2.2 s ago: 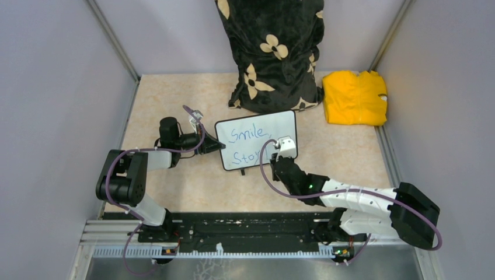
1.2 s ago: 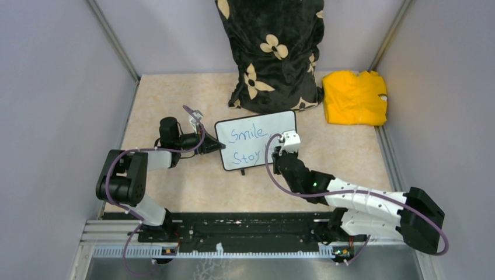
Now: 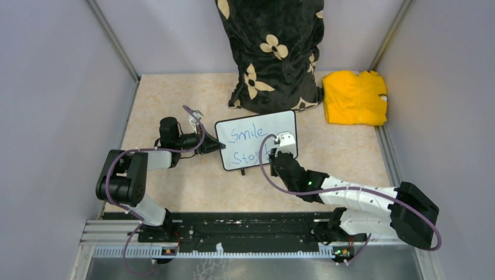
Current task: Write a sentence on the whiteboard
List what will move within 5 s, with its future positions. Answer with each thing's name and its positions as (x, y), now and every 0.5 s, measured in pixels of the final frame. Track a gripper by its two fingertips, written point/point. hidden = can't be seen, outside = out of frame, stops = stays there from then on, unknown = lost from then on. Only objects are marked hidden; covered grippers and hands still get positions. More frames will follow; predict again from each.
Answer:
white marker pen: (273, 154) (276, 153) (280, 153) (278, 152) (279, 152) (279, 154) (282, 155) stops
robot's right gripper: (271, 157)/(273, 157) (275, 158)/(277, 157) (277, 153)/(279, 153) (276, 155)/(279, 154) (277, 154)/(279, 154) (277, 157)/(279, 156) (279, 158)/(282, 158) (280, 154)/(283, 154) (280, 153)/(283, 153) (282, 158)/(285, 158) (282, 158)/(285, 158)

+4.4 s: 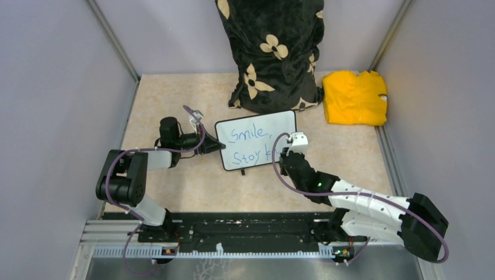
white marker pen: (284, 154) (283, 152) (282, 151) (284, 149) (285, 150) (286, 150) (288, 151) (292, 144) (291, 142) (291, 143) (292, 146)
robot's right gripper: (282, 157)/(284, 156) (282, 159)/(285, 158) (280, 153)/(283, 153) (283, 151)/(285, 151) (283, 151)/(286, 151) (285, 154)/(287, 154) (286, 156)/(289, 156) (289, 144)/(291, 144) (289, 141)/(291, 141) (288, 143)/(291, 143) (290, 149)/(292, 149)

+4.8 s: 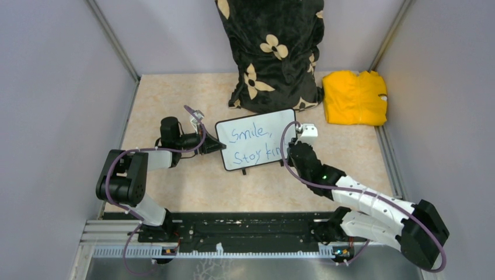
white marker pen: (292, 145) (292, 146) (293, 147) (294, 148) (293, 147) (292, 147) (290, 148) (291, 151) (293, 151) (292, 153) (286, 154)

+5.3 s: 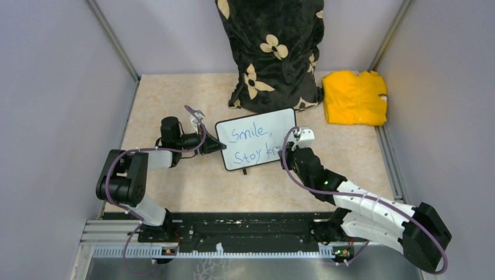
white marker pen: (283, 152) (282, 151) (282, 151) (282, 152) (293, 150) (300, 155) (299, 158) stops
robot's right gripper: (280, 151)/(282, 151) (279, 148)/(282, 148) (279, 149)/(282, 149) (280, 150)/(283, 150) (290, 145)/(292, 145) (301, 154)/(303, 155) (296, 156)/(298, 156) stops

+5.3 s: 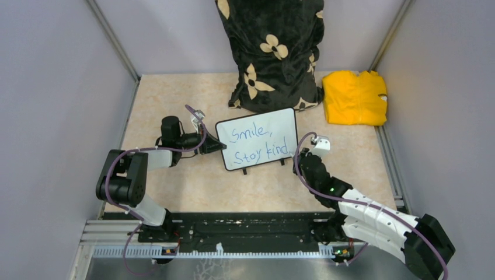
white marker pen: (296, 158) (297, 158) (295, 152) (288, 150) (287, 149) (289, 148) (292, 139) (291, 133) (293, 133) (295, 134) (297, 135)
robot's left gripper: (226, 146)/(226, 146) (226, 146)/(226, 146) (225, 145)/(226, 146) (223, 142)/(227, 146) (219, 139)/(227, 146) (192, 125)/(208, 122) (169, 140)/(186, 129) (173, 149)/(190, 138) (173, 150)/(192, 142) (181, 155)/(196, 150) (185, 149)/(197, 146)
robot's right gripper: (295, 157)/(298, 157) (296, 157)/(298, 157) (292, 148)/(294, 148) (285, 146)/(287, 146) (284, 146)/(287, 146) (287, 145)/(289, 144) (288, 135)/(290, 135) (288, 129)/(290, 128) (289, 120)/(292, 119) (292, 126)/(295, 126) (295, 132)/(298, 132)

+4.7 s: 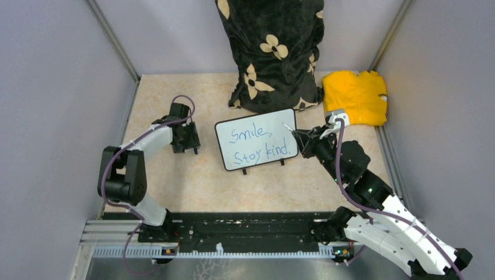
white marker pen: (296, 134) (298, 135) (300, 136) (300, 137) (301, 137) (301, 137) (302, 138) (303, 137) (305, 136) (296, 98) (260, 129)
blue marker cap: (196, 149) (196, 149) (196, 149) (196, 149) (196, 149) (195, 150) (193, 150) (191, 143) (189, 135) (190, 111) (200, 104)
robot's left gripper: (184, 151)/(197, 147) (187, 148)/(197, 146) (189, 147)/(197, 146) (190, 148)/(198, 146) (190, 149)/(198, 148) (191, 150)/(196, 149) (193, 149)/(194, 149) (193, 149)/(193, 149) (186, 136)/(186, 136) (188, 107)/(188, 107) (199, 101)/(199, 101)
robot's right gripper: (294, 130)/(296, 129) (296, 133)/(299, 132) (297, 133)/(300, 132) (298, 134)/(301, 133) (299, 133)/(301, 133) (299, 134)/(302, 133) (300, 134)/(302, 134) (300, 136)/(302, 135) (302, 133)/(304, 132) (294, 92)/(296, 91) (257, 124)/(260, 122)

